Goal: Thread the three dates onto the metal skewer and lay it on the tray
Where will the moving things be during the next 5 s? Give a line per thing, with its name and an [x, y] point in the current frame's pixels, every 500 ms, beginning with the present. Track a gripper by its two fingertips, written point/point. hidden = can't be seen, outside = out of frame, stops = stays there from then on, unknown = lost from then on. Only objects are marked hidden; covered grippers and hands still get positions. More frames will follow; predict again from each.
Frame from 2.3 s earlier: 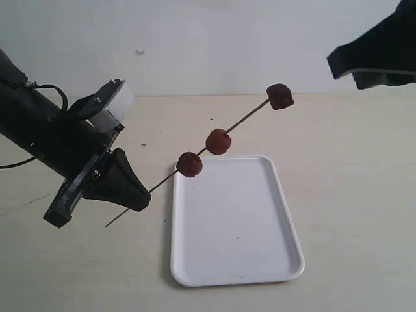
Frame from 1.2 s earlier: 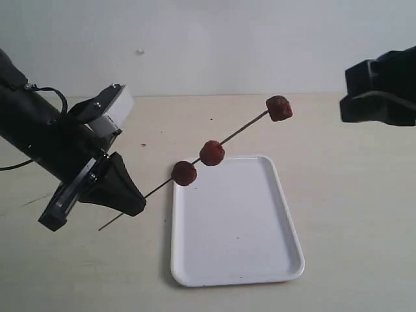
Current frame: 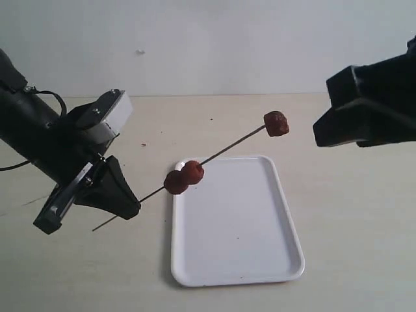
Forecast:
thin metal skewer: [183, 175] [183, 177] [183, 178] [183, 178] [181, 180] [180, 180] [179, 179] [180, 181] stops
dark red date: [176, 183] [173, 186] [171, 188] [168, 191] [164, 193] [162, 193] [160, 193] [159, 195] [157, 198] stops
brighter red date: [192, 172] [190, 175] [188, 178] [184, 180] [180, 183] [178, 184] [176, 184] [174, 187] [173, 190] stops
wrinkled dark red date: [276, 123] [277, 125] [278, 122] [278, 120] [277, 126] [275, 129] [274, 131] [274, 137] stops
robot's right gripper: [316, 137]/[356, 138] outside outside outside [363, 167]/[382, 179] [350, 129]/[367, 141] [315, 87]/[336, 110] [283, 131]/[312, 151] [258, 126]/[283, 148] [285, 124]/[314, 139] [300, 126]/[331, 141]

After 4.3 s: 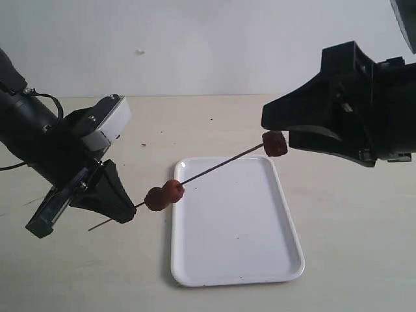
dark red date: [157, 199] [156, 198] [156, 198] [156, 197] [155, 198] [154, 199] [153, 200] [151, 202] [149, 204] [145, 207] [144, 208]
brighter red date: [173, 191] [172, 190] [172, 189] [172, 189] [170, 189] [169, 190] [169, 191] [167, 192] [164, 195] [159, 198] [157, 199]
wrinkled dark red date: [275, 143] [276, 140] [276, 137] [277, 134] [275, 133] [275, 133] [276, 131] [276, 128] [274, 127] [268, 128] [274, 126]
robot's right gripper: [261, 119]/[288, 139] [303, 117]/[334, 132] [299, 129]/[330, 144] [292, 135]/[323, 149] [278, 123]/[307, 138] [283, 115]/[314, 127] [304, 138]/[337, 146] [289, 137]/[321, 145] [284, 129]/[314, 137] [275, 141]/[305, 145] [276, 111]/[306, 113]

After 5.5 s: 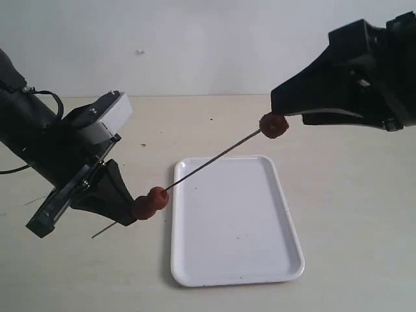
thin metal skewer: [182, 180] [182, 180] [182, 179] [182, 177] [182, 176] [183, 174] [183, 171] [184, 155] [186, 150] [201, 183] [216, 217]
dark red date: [143, 207] [143, 207] [144, 206] [146, 205] [146, 204] [148, 202] [150, 200] [158, 187] [174, 175] [194, 200] [215, 225]
brighter red date: [158, 198] [158, 198] [159, 197] [160, 195] [160, 194] [162, 192] [163, 189] [171, 171] [183, 157] [200, 184] [217, 211]
wrinkled dark red date: [274, 125] [273, 125] [263, 128] [247, 133] [237, 138] [231, 138] [232, 139] [228, 105] [221, 88] [221, 124] [222, 160]
robot's left gripper: [137, 222]/[136, 224] [137, 222]/[136, 224] [138, 222]/[137, 223] [139, 220]/[139, 222] [140, 219]/[139, 221] [141, 217]/[141, 219] [142, 217]/[141, 218] [154, 208]/[154, 209] [169, 193]/[169, 193] [213, 225]/[214, 225] [223, 247]/[225, 247]
robot's right gripper: [270, 104]/[301, 115] [261, 112]/[284, 124] [258, 117]/[276, 127] [239, 125]/[256, 135] [226, 136]/[243, 146] [219, 126]/[247, 141] [230, 98]/[257, 115] outside [415, 75]/outside [405, 98]/outside [405, 90]/outside

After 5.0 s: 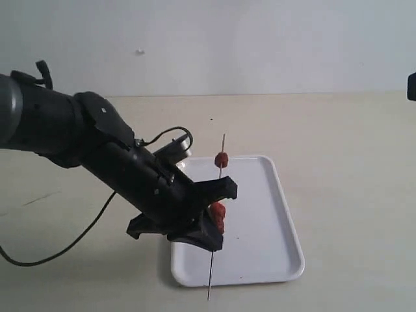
thin metal skewer: [216, 217] [218, 197] [226, 185] [227, 181] [228, 179] [229, 178] [230, 175] [234, 167] [231, 156] [225, 146] [218, 165]
dark red date: [215, 225] [216, 210] [222, 203] [223, 201] [224, 200] [224, 200] [225, 196] [228, 188] [226, 177] [221, 168] [216, 178]
brighter red date: [217, 211] [218, 198] [228, 185] [228, 182] [229, 179] [230, 179] [231, 176] [234, 169] [231, 159] [225, 151] [219, 163]
wrinkled dark red date: [222, 160] [226, 141] [246, 125] [244, 122] [244, 120] [246, 121] [247, 118] [250, 114] [241, 124] [230, 126] [223, 142]
robot's left gripper: [223, 247]/[225, 247] [222, 233]/[224, 232] [225, 222]/[226, 222] [225, 219]/[227, 219] [227, 218]/[229, 218] [228, 218]/[229, 218] [228, 216]/[229, 216] [231, 206]/[233, 207] [233, 197]/[235, 197] [224, 184]/[225, 184] [229, 162]/[231, 163]
robot's right gripper: [405, 90]/outside [325, 106]/[358, 112] [253, 92]/[272, 110] [247, 107]/[259, 120] [245, 104]/[253, 113] [240, 88]/[251, 99] [248, 89]/[258, 100] [244, 102]/[254, 113] [236, 109]/[245, 120] [232, 121]/[243, 132] [279, 44]/[289, 60]

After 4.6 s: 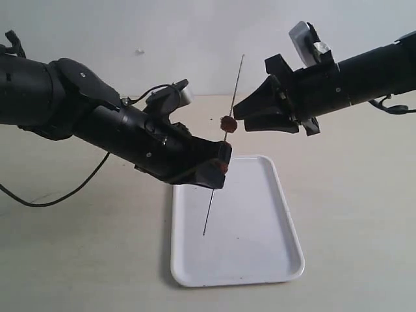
thin metal skewer: [224, 145] [217, 170] [212, 196] [217, 223] [224, 228] stops
dark red date: [220, 167] [215, 181] [212, 200] [215, 230] [222, 237] stops
brighter red date: [224, 150] [218, 166] [213, 187] [217, 216] [222, 222] stops
wrinkled dark red date: [228, 124] [222, 147] [217, 171] [219, 195] [225, 201] stops
robot's left gripper: [224, 184]/[225, 184] [234, 150]/[236, 150] [209, 236]/[230, 233] [216, 244]/[250, 234] [216, 191]/[219, 190] [117, 81]/[118, 81] [6, 107]/[7, 107] outside outside outside outside
robot's right gripper: [231, 114]/[243, 127] [290, 28]/[299, 46] [298, 28]/[309, 44] [299, 27]/[310, 44] [312, 43]/[314, 45] [393, 119]/[393, 119] [413, 192]/[414, 192] outside outside outside outside

